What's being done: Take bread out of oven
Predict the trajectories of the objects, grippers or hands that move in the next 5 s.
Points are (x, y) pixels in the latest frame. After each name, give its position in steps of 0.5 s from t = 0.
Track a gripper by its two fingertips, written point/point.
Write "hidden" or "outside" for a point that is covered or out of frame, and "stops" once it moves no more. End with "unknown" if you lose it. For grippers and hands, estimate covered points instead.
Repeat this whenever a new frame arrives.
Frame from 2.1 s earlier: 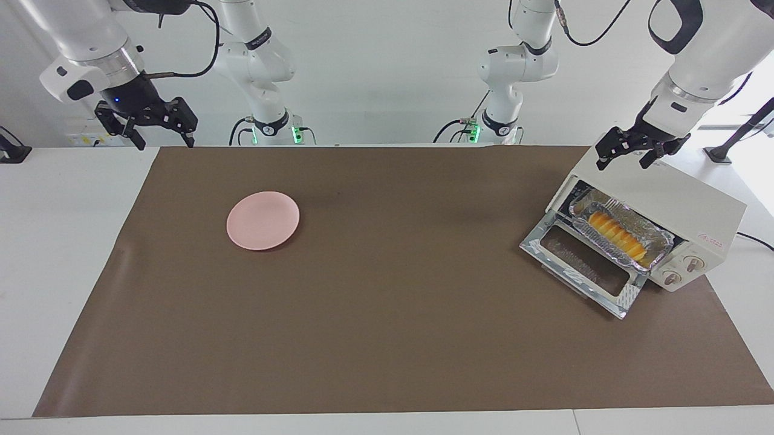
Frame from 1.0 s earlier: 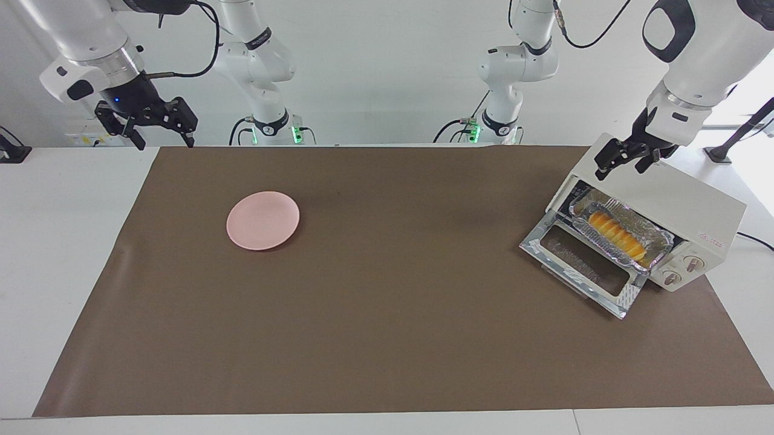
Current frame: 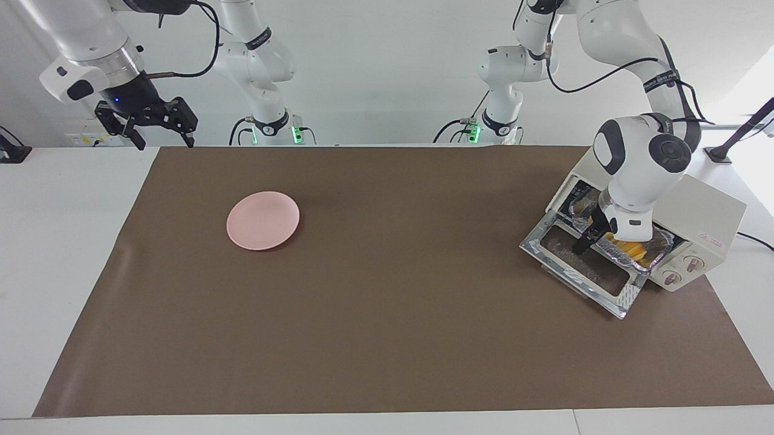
foil tray: (618, 231) (617, 233) (557, 263) (495, 263) (450, 262) (436, 261) stops
yellow ridged bread loaf: (618, 237) (617, 239) (551, 268) (490, 270) (445, 269) (432, 268) stops
robot's left gripper: (580, 252)/(599, 232) (584, 245)/(592, 237) (526, 257)/(527, 257) (429, 253)/(430, 253) (413, 253)/(413, 253) (411, 252)/(413, 252) (425, 255)/(454, 249) (568, 219)/(602, 207) (587, 172)/(621, 162) (583, 163)/(618, 155) (583, 162)/(619, 155)
robot's right gripper: (144, 146)/(189, 144) (144, 146)/(189, 144) (144, 146)/(189, 144) (144, 146)/(189, 144) (142, 143)/(187, 141) (144, 140)/(189, 138) (192, 152)/(236, 150) (316, 197)/(354, 199) (381, 243)/(415, 248) (385, 264)/(418, 268) (396, 271)/(406, 272)

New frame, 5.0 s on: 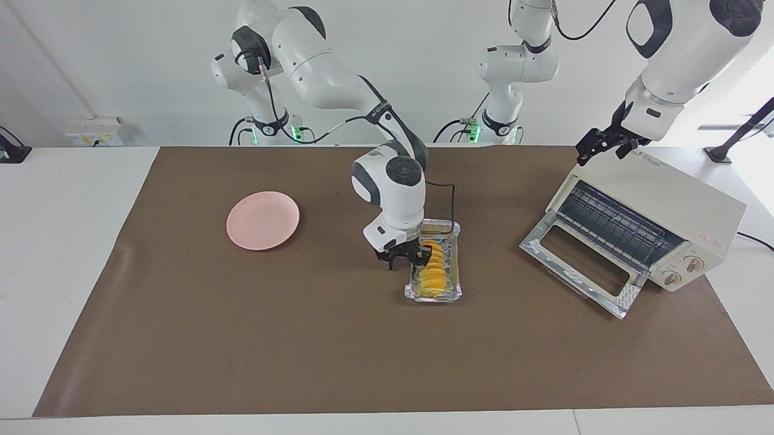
foil tray: (433, 260) (399, 263) (299, 288) (264, 308) (252, 317) stops
yellow ridged bread loaf: (432, 268) (395, 268) (299, 295) (267, 315) (256, 324) (256, 324) (254, 312) (248, 283) (256, 247) (268, 219) (267, 216)
robot's right gripper: (396, 271)/(406, 272) (373, 269)/(373, 269) (272, 301)/(273, 301) (225, 333)/(226, 333) (219, 318)/(245, 314) (237, 323)/(271, 317) (248, 325)/(263, 322) (244, 284)/(249, 283) (261, 227)/(265, 226) (269, 217)/(272, 217) (261, 212)/(277, 211)

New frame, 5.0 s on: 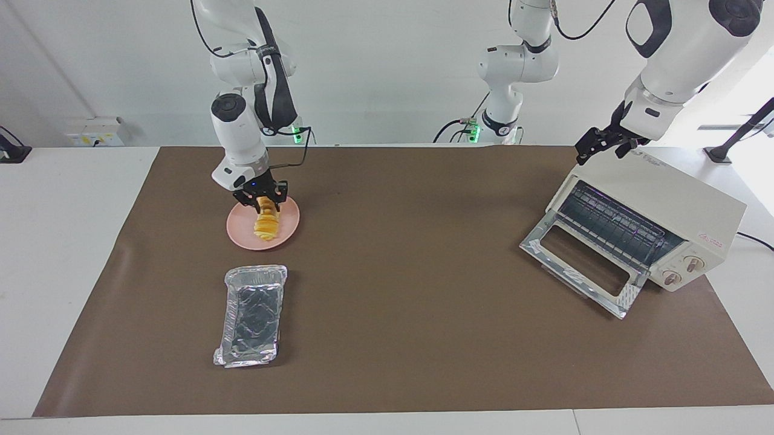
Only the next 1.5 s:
robot's right gripper: (261, 212)/(277, 211) (214, 178)/(254, 173) (169, 144)/(214, 139) (167, 149)/(212, 143)

